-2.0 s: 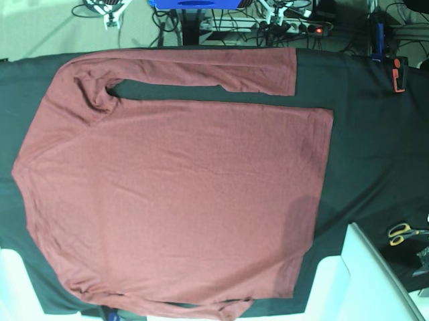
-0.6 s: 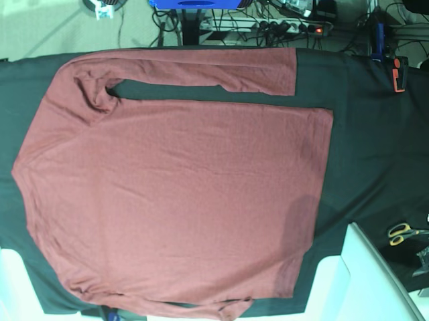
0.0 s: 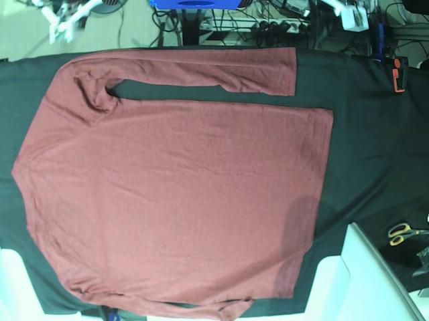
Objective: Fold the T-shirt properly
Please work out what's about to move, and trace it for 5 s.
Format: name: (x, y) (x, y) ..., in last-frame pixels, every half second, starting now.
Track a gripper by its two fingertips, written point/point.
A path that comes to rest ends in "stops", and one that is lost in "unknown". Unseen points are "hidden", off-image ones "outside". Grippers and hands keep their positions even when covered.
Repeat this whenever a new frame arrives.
robot's left gripper: (318, 41)/(318, 41) (352, 60)/(333, 62) (353, 64)/(332, 69) (305, 65)/(282, 66) (285, 72)/(273, 74) (280, 75)/(279, 75) stops
robot's right gripper: (82, 33)/(81, 33) (125, 51)/(98, 54) (133, 62)/(103, 67) (133, 67)/(103, 72) (116, 71)/(87, 75) (64, 95)/(41, 86) (58, 84)/(40, 72) (60, 82)/(52, 76) (62, 87)/(55, 81) (64, 85)/(46, 75) (60, 78)/(59, 78)

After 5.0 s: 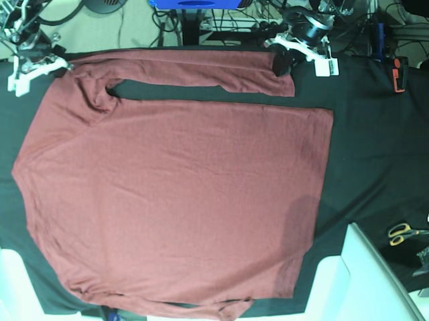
dusty red long-sleeved T-shirt: (170, 186) (170, 187) (170, 191) (170, 195) (170, 200) stops
robot's left gripper: (281, 75)/(281, 75) (281, 84)/(281, 84) (289, 113)/(288, 113) (287, 142)/(286, 142) (290, 170)/(289, 170) (284, 203)/(283, 203) (253, 215)/(252, 215) (315, 216)/(293, 222) (342, 130)/(321, 136) (325, 102)/(305, 104) (349, 92)/(331, 99)
robot's right gripper: (60, 78)/(59, 78) (68, 89)/(67, 89) (56, 104)/(56, 104) (51, 130)/(51, 130) (52, 143)/(52, 143) (53, 158)/(52, 158) (53, 156)/(52, 155) (34, 166)/(16, 153) (37, 133)/(26, 118) (46, 142)/(35, 127) (49, 132)/(48, 131)

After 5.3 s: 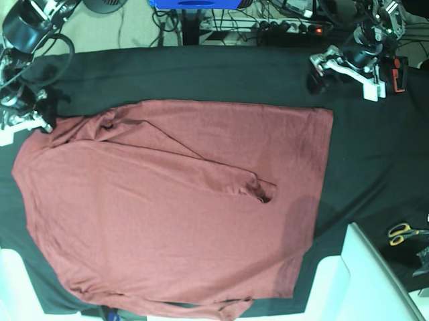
dusty red long-sleeved T-shirt: (171, 203) (171, 203) (171, 203) (171, 202) (170, 200) (170, 198) (175, 191) (175, 192) (174, 202) (174, 210) (174, 214)
robot's left gripper: (344, 83)/(314, 92) (343, 102)/(317, 115) (337, 118)/(315, 133) (319, 122)/(307, 129) (314, 112)/(313, 112) (319, 102)/(318, 103) (340, 104)/(339, 104) (336, 112)/(335, 112) (325, 135)/(324, 135) (321, 158)/(320, 159) (321, 164)/(320, 164)
robot's right gripper: (49, 131)/(49, 131) (49, 131)/(48, 130) (50, 130)/(50, 129) (50, 130)/(50, 129) (50, 127)/(49, 127) (41, 118)/(41, 118) (34, 120)/(33, 120) (39, 131)/(39, 131) (48, 154)/(47, 153) (41, 164)/(41, 164) (41, 175)/(41, 174)

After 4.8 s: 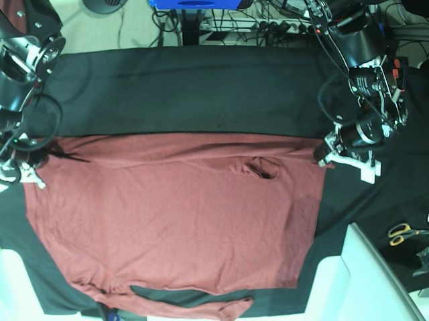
robot's left gripper: (321, 162)/(320, 162) (321, 164)/(320, 165) (329, 168)/(323, 173) (392, 158)/(377, 180) (376, 109)/(358, 122) (373, 89)/(354, 101) (374, 91)/(355, 103) (348, 122)/(332, 137) (335, 151)/(325, 166) (322, 156)/(315, 164) (323, 155)/(323, 156)
robot's right gripper: (40, 167)/(40, 167) (43, 174)/(42, 173) (40, 187)/(35, 177) (7, 188)/outside (31, 145)/(27, 127) (31, 163)/(28, 145) (35, 162)/(34, 152) (45, 158)/(45, 157) (42, 156)/(42, 156) stops

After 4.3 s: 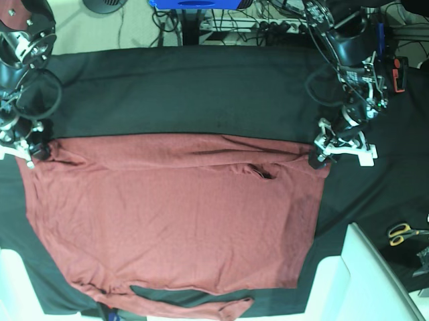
dusty red long-sleeved T-shirt: (173, 215) (174, 210) (175, 206) (176, 194) (178, 174) (180, 160) (182, 150) stops
robot's left gripper: (323, 157)/(316, 166) (321, 158)/(320, 158) (328, 144)/(327, 145) (330, 122)/(329, 123) (335, 106)/(335, 107) (342, 93)/(341, 93) (342, 80)/(341, 80) (342, 79)/(341, 79) (359, 79)/(332, 92) (412, 85)/(384, 98) (337, 63)/(337, 63)
robot's right gripper: (42, 156)/(42, 156) (42, 156)/(42, 156) (32, 154)/(32, 153) (26, 140)/(25, 139) (25, 108)/(24, 107) (24, 93)/(24, 92) (24, 86)/(24, 85) (27, 88)/(22, 78) (19, 97)/(12, 83) (36, 120)/(19, 117) (98, 93)/(97, 93)

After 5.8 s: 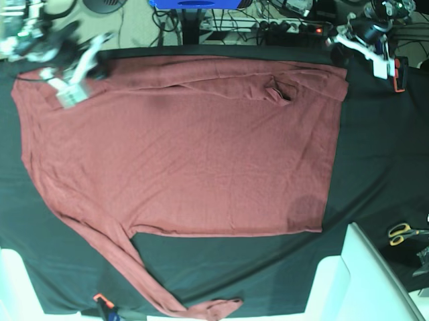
robot's left gripper: (338, 63)/(338, 63) (342, 70)/(341, 70) (343, 71)/(343, 71) (343, 70)/(343, 70) (342, 78)/(342, 78) (335, 82)/(335, 82) (329, 77)/(328, 77) (340, 79)/(340, 79) (361, 92)/(361, 92) (354, 124)/(354, 124) (355, 118)/(355, 118)
robot's right gripper: (109, 79)/(109, 80) (134, 86)/(134, 86) (136, 80)/(135, 80) (117, 91)/(116, 92) (125, 88)/(125, 89) (91, 106)/(90, 106) (89, 109)/(88, 109) (62, 109)/(61, 109) (58, 104)/(57, 104) (23, 193)/(15, 191) (49, 184)/(29, 177)

